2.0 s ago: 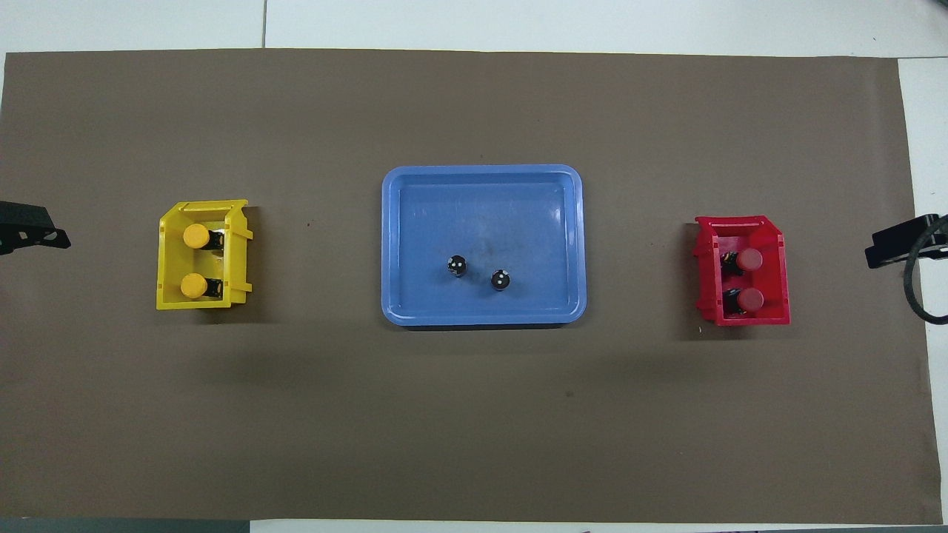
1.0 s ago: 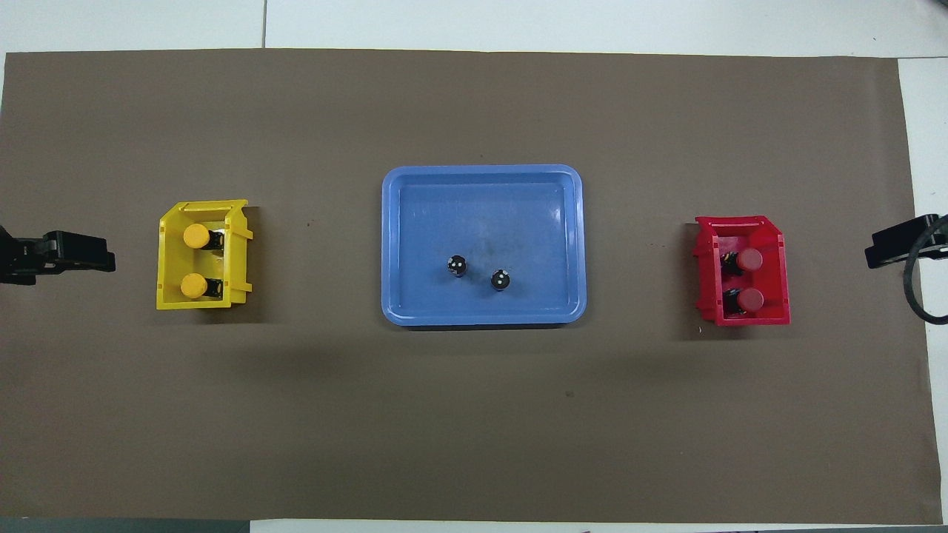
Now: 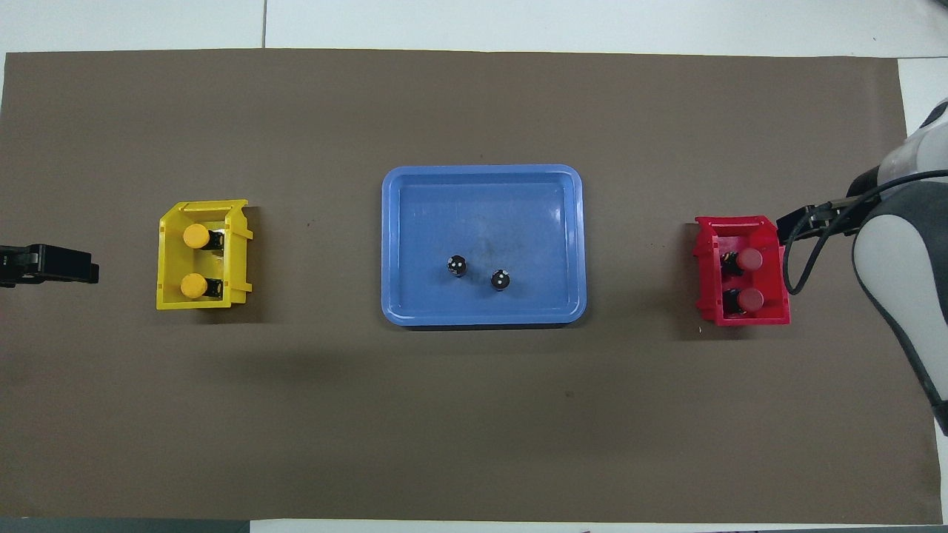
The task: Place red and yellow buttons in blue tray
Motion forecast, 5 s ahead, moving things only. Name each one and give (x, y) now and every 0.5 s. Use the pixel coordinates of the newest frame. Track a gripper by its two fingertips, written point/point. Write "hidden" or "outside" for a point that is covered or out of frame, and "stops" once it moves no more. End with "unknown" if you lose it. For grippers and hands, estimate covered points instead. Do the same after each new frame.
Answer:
red push button: (744, 261) (744, 261) (744, 261) (744, 261) (744, 261) (744, 261) (749, 249) (702, 216) hidden hidden hidden
robot's left gripper: (87, 273)/(8, 278) (86, 272)/(7, 278) (107, 268)/(32, 276) (132, 277)/(62, 284) (132, 272)/(63, 280) (166, 273)/(103, 282) (206, 259)/(151, 265) (204, 265)/(161, 270) (209, 282)/(168, 287) stops
robot's right gripper: (847, 227)/(784, 236) (801, 238)/(749, 246) (781, 242)/(744, 249) (770, 246)/(734, 252) (762, 254)/(730, 261) (757, 254)/(734, 259) (768, 238)/(743, 244) (709, 198)/(681, 205) (543, 213)/(517, 214) (510, 211)/(486, 213) (509, 214)/(480, 215)

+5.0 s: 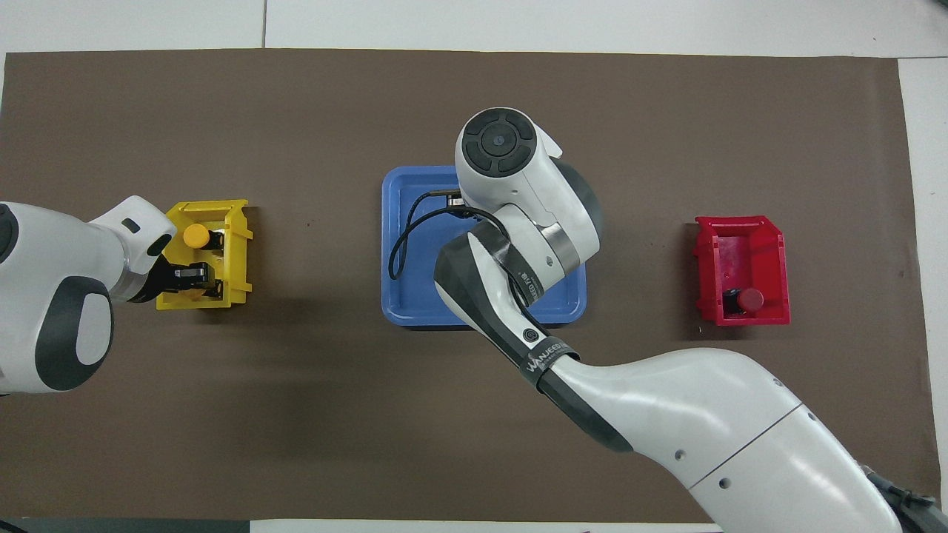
yellow push button: (201, 286) (198, 283) (193, 257) (268, 213) (389, 195) (436, 194) hidden hidden (447, 209) stops
robot's left gripper: (206, 281)/(173, 285) (205, 283)/(177, 286) (166, 254)/(138, 258) (268, 200)/(240, 205) (398, 183)/(373, 188) (451, 195)/(426, 198) (459, 209)/(435, 211) (460, 204)/(425, 207) (459, 198)/(416, 203) (397, 180)/(332, 193) (183, 217)/(112, 223)
robot's right gripper: (507, 215)/(481, 215) (552, 189)/(493, 189) (729, 168)/(661, 178) (839, 209)/(778, 212) (770, 234)/(718, 242) (785, 254)/(737, 259) (781, 272)/(733, 277) (772, 280)/(727, 285) (769, 283)/(727, 291) (766, 288)/(728, 297) (763, 292)/(728, 300)

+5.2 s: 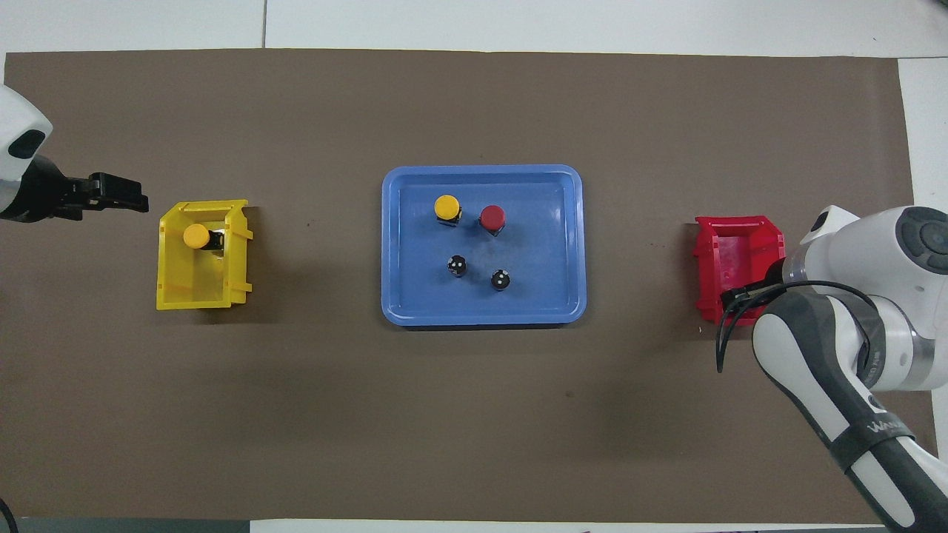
red push button: (744, 301) (744, 300) (760, 269) hidden hidden (545, 207) stops
yellow push button: (203, 237) (203, 237) (203, 237) (203, 237) (203, 236) (199, 232) (234, 213) (309, 187) (400, 188) (408, 191) (409, 195)
robot's left gripper: (139, 204)/(76, 212) (181, 217)/(130, 224) (210, 224)/(169, 231) (210, 226)/(170, 231) (211, 234)/(174, 238) (204, 231)/(180, 234) (196, 179)/(166, 184) (333, 180)/(307, 185) (407, 179)/(382, 185) (415, 182)/(391, 187) (420, 190)/(392, 196)
robot's right gripper: (763, 294)/(728, 302) (757, 295)/(734, 301) (784, 257)/(759, 263) (668, 208)/(640, 210) (565, 187)/(539, 185) (559, 201)/(536, 199) (567, 208)/(532, 205) (621, 177)/(559, 170) (868, 184)/(786, 181) outside/(889, 250) outside/(891, 255)

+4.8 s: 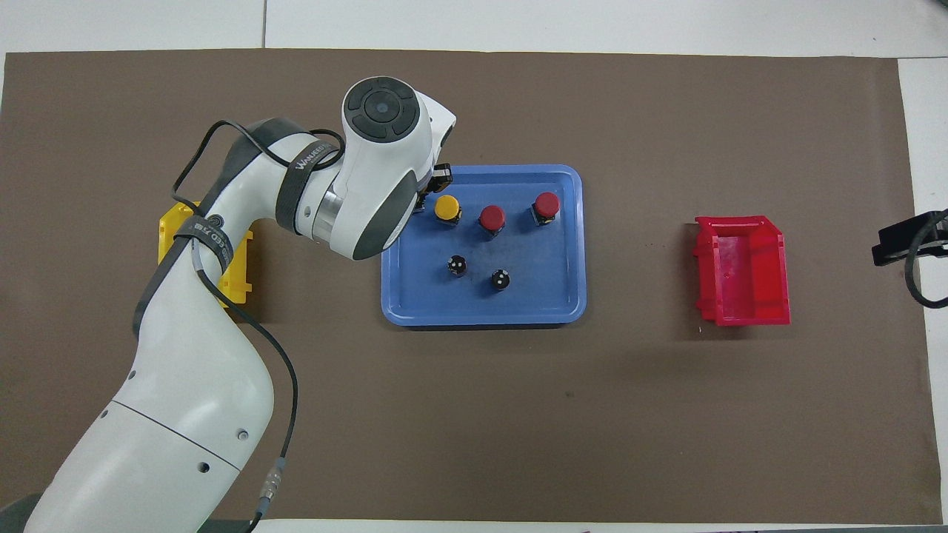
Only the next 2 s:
robot's left gripper: (418, 191)/(395, 196) (426, 185)/(379, 195) (384, 153)/(325, 169) (253, 168)/(179, 177) (82, 208)/(0, 221)

